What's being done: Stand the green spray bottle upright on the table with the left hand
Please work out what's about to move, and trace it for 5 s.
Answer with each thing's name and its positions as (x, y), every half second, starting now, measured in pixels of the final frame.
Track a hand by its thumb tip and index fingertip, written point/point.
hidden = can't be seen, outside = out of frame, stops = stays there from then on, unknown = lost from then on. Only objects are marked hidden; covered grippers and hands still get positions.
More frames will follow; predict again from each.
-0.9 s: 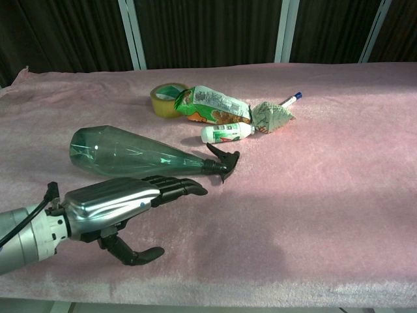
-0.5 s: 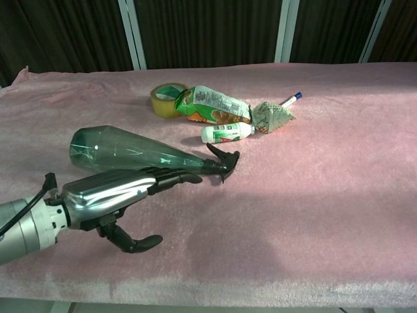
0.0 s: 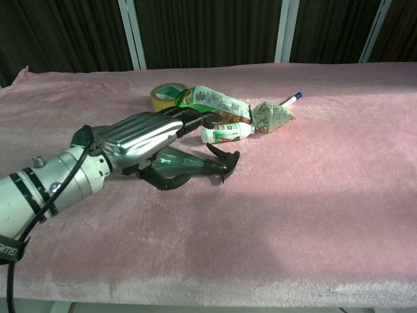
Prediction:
green spray bottle: (145, 155) (143, 154) (143, 153) (150, 129) (135, 85) (115, 78) (110, 95) (110, 101) (105, 101) (97, 102) (92, 103)
five-fingered robot hand: (190, 176)/(222, 118) (175, 176)/(201, 136) (165, 174)/(186, 148) (164, 149)/(179, 121) (150, 91)/(150, 56) (121, 62)/(111, 38) (117, 89)/(107, 61) (117, 98)/(107, 66) (110, 95)/(97, 58) outside outside

